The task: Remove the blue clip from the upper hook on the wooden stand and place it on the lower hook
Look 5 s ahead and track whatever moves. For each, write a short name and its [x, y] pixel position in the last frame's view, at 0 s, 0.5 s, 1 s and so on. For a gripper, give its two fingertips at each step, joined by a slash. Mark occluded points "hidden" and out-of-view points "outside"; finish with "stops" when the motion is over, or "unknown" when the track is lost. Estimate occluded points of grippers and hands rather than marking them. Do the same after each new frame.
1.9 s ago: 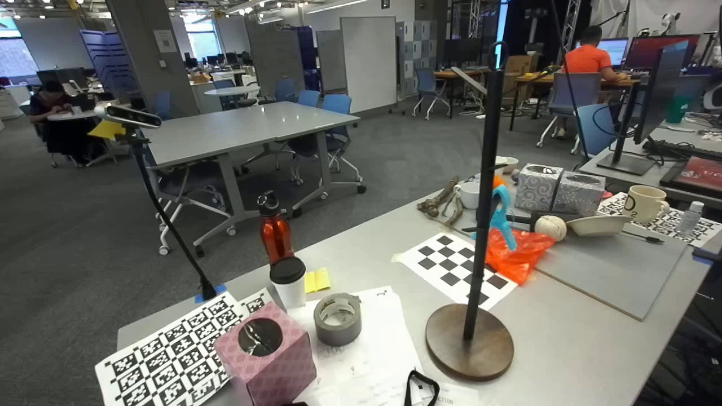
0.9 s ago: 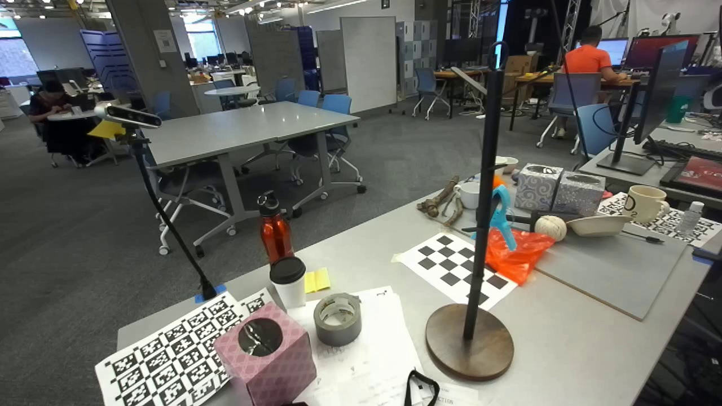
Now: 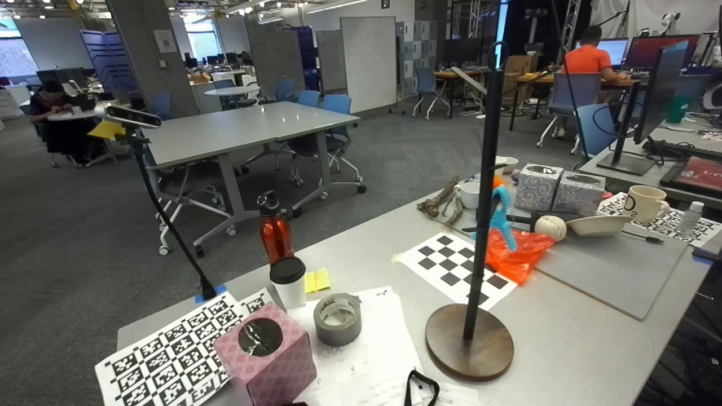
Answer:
gripper: outside outside [678, 200]/[675, 232] [658, 197]/[652, 228] [631, 189]/[622, 218] [591, 177]/[577, 202] [568, 181]/[552, 204] [565, 182]/[548, 204] [559, 190]/[543, 215] [543, 184]/[525, 207] [531, 199]/[515, 220]

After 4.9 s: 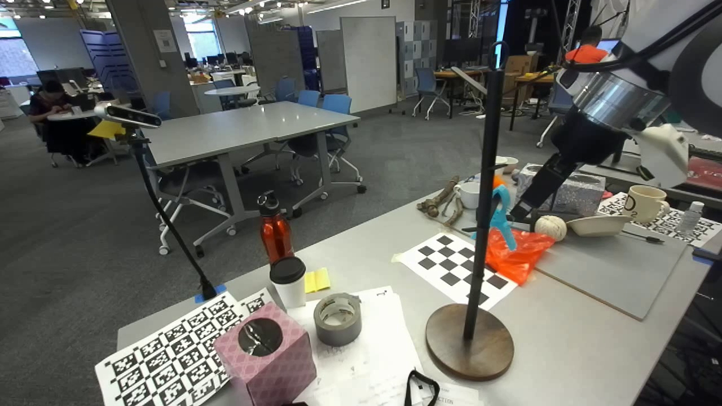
blue clip: [500, 217] [500, 217] [500, 217] [500, 217] [499, 216] [496, 213] [497, 204] [505, 196] [513, 192] [500, 208] [495, 222]
gripper: [534, 194]/[517, 215] [526, 201]/[510, 223] [527, 202]/[516, 226] [520, 203]/[512, 229] [511, 205]/[503, 227] [505, 218]/[502, 225] [506, 214]/[503, 221] [515, 200]/[512, 207] [524, 201]/[521, 207] [509, 213]/[505, 220] [504, 230]/[501, 237]

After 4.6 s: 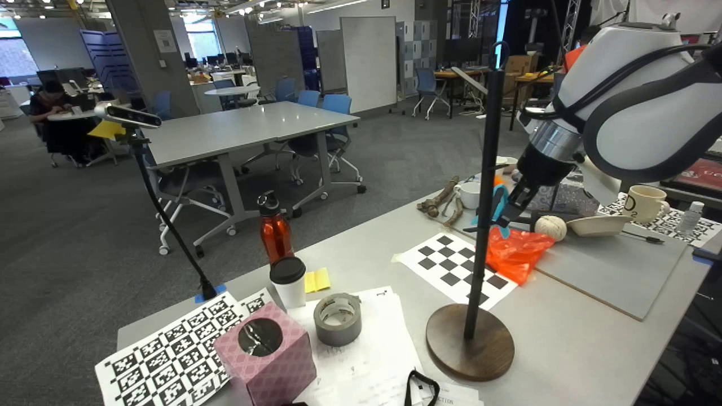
blue clip: [496, 211] [494, 225] [494, 234] [494, 240] [493, 241] [491, 244] [488, 247] [483, 255] [478, 266] stops
gripper: [506, 217]/[502, 224] [504, 232]/[500, 239] [503, 241]/[500, 248] [505, 248]/[502, 256] [504, 245]/[502, 253] [499, 242]/[496, 250] [496, 244]/[494, 253] [498, 255]/[495, 264] [502, 245]/[494, 270] [505, 241]/[494, 269] [522, 248]/[511, 275]

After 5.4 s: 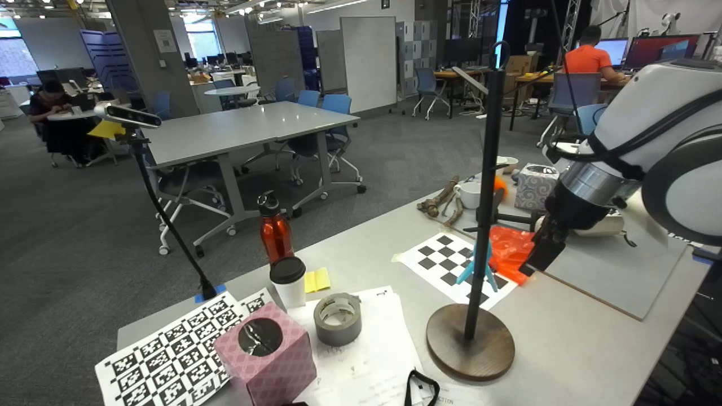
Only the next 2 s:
gripper: [535, 243]/[524, 271] [562, 221]/[552, 250] [574, 187]/[563, 217] stops

